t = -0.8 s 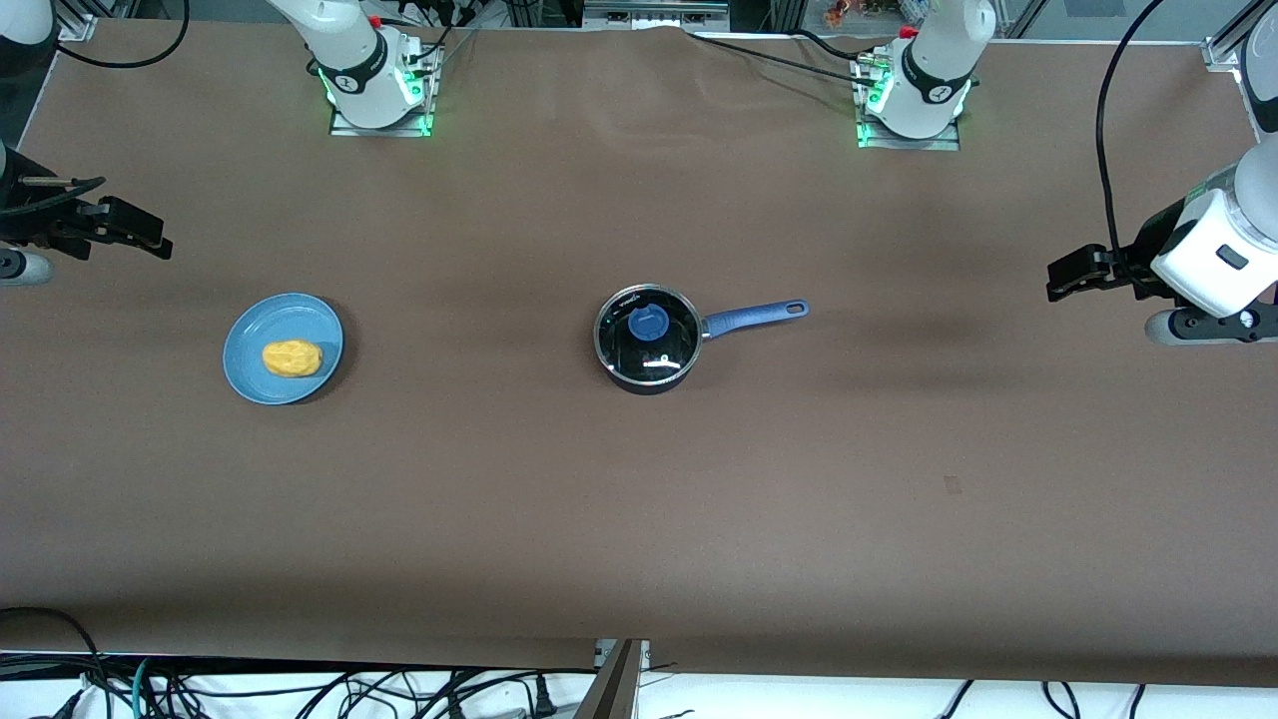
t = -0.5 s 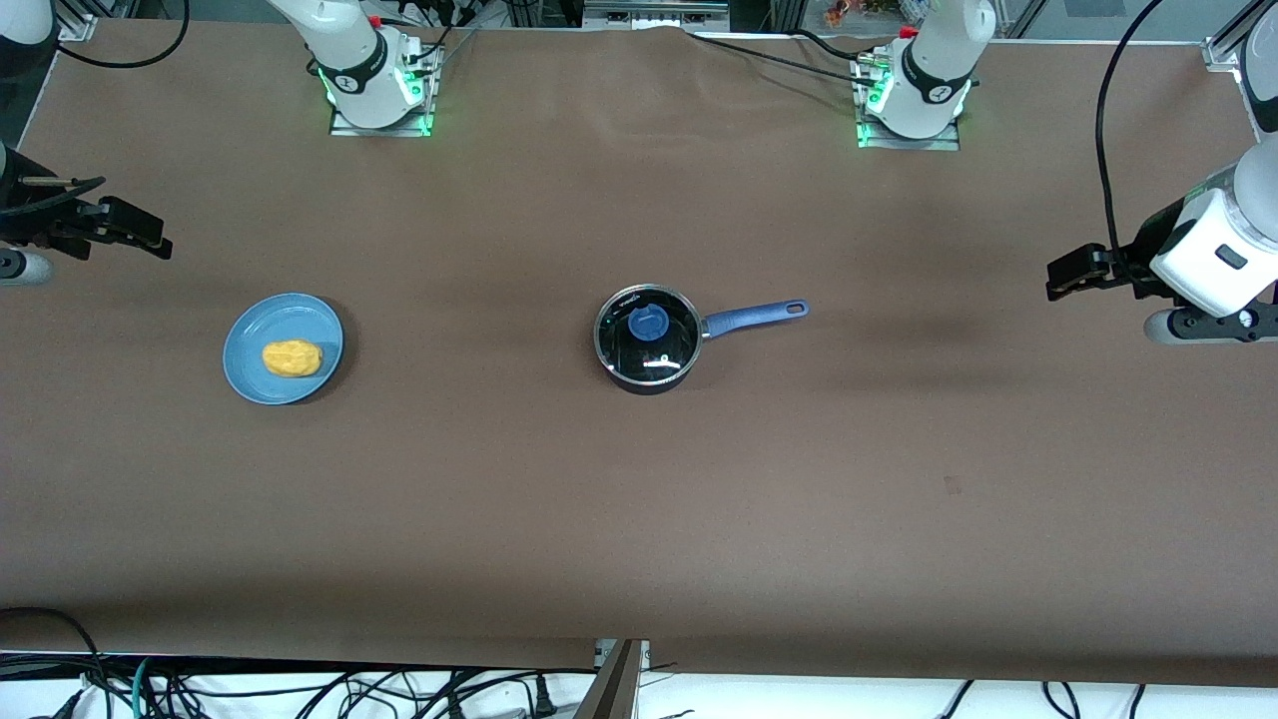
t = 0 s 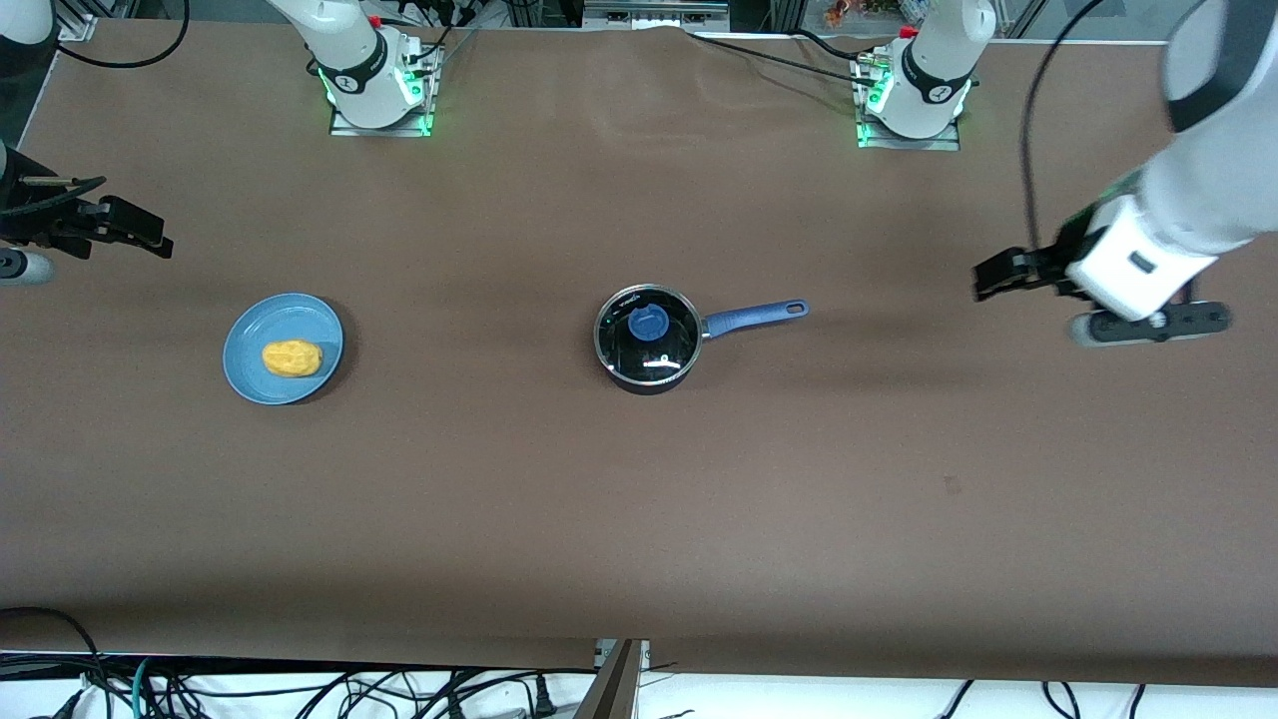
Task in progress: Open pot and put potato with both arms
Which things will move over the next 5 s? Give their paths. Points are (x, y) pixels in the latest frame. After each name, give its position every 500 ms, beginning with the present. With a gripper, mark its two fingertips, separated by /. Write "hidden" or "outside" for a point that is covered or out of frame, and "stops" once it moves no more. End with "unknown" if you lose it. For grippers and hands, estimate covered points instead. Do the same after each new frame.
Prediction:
glass lid with blue knob: (647, 334) (647, 334) (647, 334) (647, 334) (647, 334) (647, 334) (647, 334) (650, 337) (689, 348) (813, 370) (937, 392)
robot's left gripper: (980, 293)/(1054, 287) (743, 349)/(803, 328) (647, 343)/(701, 321) (628, 330)/(679, 308) (618, 330)/(669, 309) (622, 329)/(666, 311) (627, 328)/(662, 313) (626, 329)/(662, 315) (649, 341)/(687, 328) (821, 395)/(864, 392) (968, 398)/(1009, 402)
robot's right gripper: (92, 251)/(167, 251) (92, 250)/(167, 249) (91, 249)/(166, 249) (91, 249)/(166, 249) (91, 249)/(166, 249) (91, 249)/(166, 249) (92, 247)/(166, 247) (112, 247)/(183, 242) (133, 276)/(194, 242) (176, 337)/(216, 285) (238, 368)/(261, 317)

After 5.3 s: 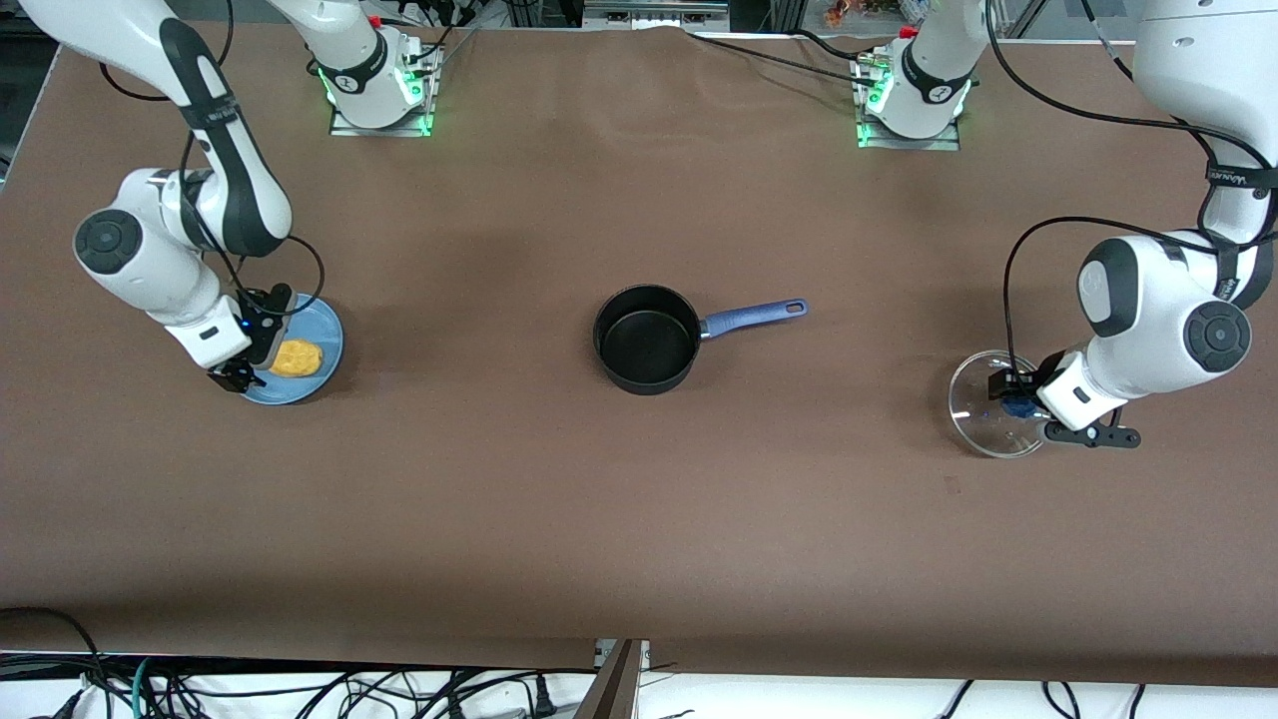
yellow potato: (292, 357) (292, 359) (295, 364) (324, 361) (407, 354) (533, 341) (646, 331) (659, 340) (668, 347) (660, 344) (652, 342)
robot's left gripper: (992, 394)/(1030, 398) (989, 386)/(1025, 388) (993, 384)/(1045, 386) (1044, 357)/(1108, 358) (1087, 301)/(1162, 304) stops
robot's right gripper: (257, 383)/(276, 333) (275, 386)/(292, 340) (277, 383)/(288, 352) (296, 372)/(317, 341) (385, 355)/(418, 330) (538, 339)/(574, 326) (627, 335)/(662, 326) (624, 345)/(657, 339) (623, 338)/(676, 330) (478, 339)/(544, 345) (278, 330)/(353, 333)

